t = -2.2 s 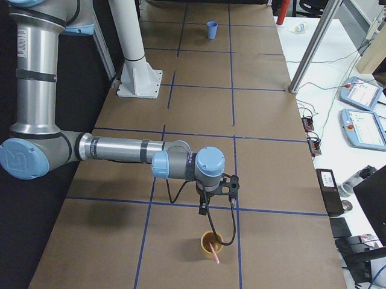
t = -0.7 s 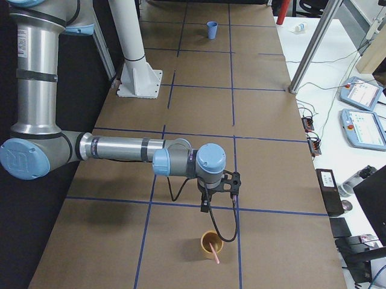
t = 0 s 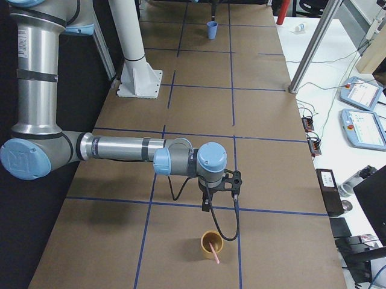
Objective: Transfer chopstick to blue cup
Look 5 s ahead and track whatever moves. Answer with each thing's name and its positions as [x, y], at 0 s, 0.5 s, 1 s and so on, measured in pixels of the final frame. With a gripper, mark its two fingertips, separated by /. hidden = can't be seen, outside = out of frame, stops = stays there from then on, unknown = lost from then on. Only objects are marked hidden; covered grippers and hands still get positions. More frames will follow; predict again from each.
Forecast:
blue cup: [212, 30] [212, 30] [212, 30] [212, 30] [212, 32] [213, 42] [212, 61] [212, 77] stops
robot's left gripper: [214, 16]/[214, 20] [211, 21]/[210, 26] [208, 26]/[208, 30] [210, 28]/[210, 28] [213, 19]/[214, 20] [211, 35]/[211, 36] [211, 63]/[211, 64] [210, 73]/[210, 74] [209, 73]/[210, 75] [219, 54]/[222, 59] [228, 28]/[231, 32]
robot's right gripper: [210, 185]/[207, 206] [210, 184]/[207, 206] [211, 182]/[208, 204] [212, 180]/[209, 202] [215, 177]/[213, 198] [216, 177]/[214, 199] [216, 177]/[214, 199] [216, 177]/[214, 198] [216, 176]/[215, 198] [215, 178]/[214, 200] [213, 191]/[212, 214]

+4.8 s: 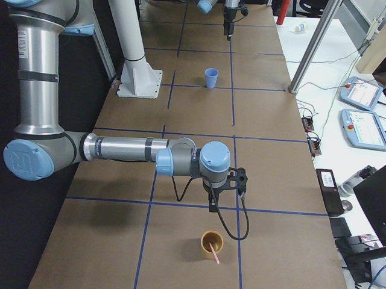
pink chopstick: [213, 252] [213, 252] [213, 252] [213, 252] hidden hidden hidden hidden [227, 249] [230, 243] [234, 237]
tan wooden cup: [212, 244] [212, 244] [212, 244] hidden hidden hidden hidden hidden [213, 257] [212, 254] [211, 251]
robot's left gripper: [224, 40]/[227, 44] [230, 19]/[232, 24] stops
robot's right gripper: [214, 183]/[214, 205] [213, 205]/[213, 230] [207, 223]/[205, 249] [207, 234]/[205, 260] [221, 240]/[218, 267] [222, 244]/[220, 264] [220, 246]/[218, 264] [223, 252]/[222, 257] [234, 249]/[233, 252] [244, 242]/[244, 245] [247, 236]/[246, 239]

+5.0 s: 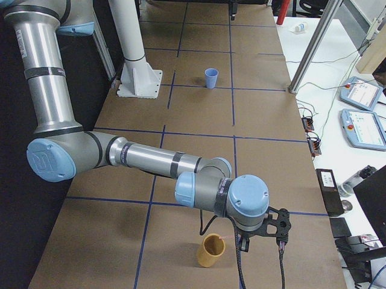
pink chopstick: [234, 237] [237, 220] [244, 184] [245, 125] [239, 83] [231, 65] [227, 60] [224, 60] [222, 65] [220, 70] [219, 69]
robot's left gripper: [230, 17]/[232, 21] [230, 17]/[232, 21] [230, 17]/[232, 21] [233, 12]/[234, 16] [235, 1]/[234, 6] outside outside stops
robot's right gripper: [247, 235]/[246, 238] [245, 217]/[244, 220] [253, 178]/[252, 181] [258, 115]/[258, 117] [245, 73]/[244, 75] [234, 54]/[233, 56] [229, 51]/[228, 52] [229, 50]/[229, 52] [225, 54]/[225, 55] [225, 52]/[223, 57] [230, 51]/[228, 61]

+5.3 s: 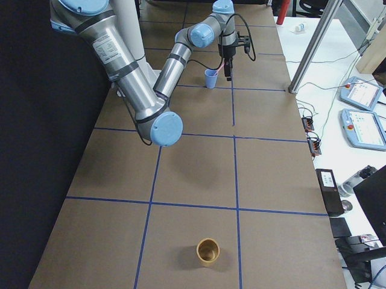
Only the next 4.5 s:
robot's right gripper: [231, 65]/[230, 76] [228, 103]/[228, 117] [216, 152]/[215, 170] [211, 170]/[209, 190] [208, 169]/[205, 189] [207, 170]/[204, 190] [206, 174]/[203, 194] [206, 177]/[202, 197] [204, 181]/[200, 202] [204, 183]/[201, 205]

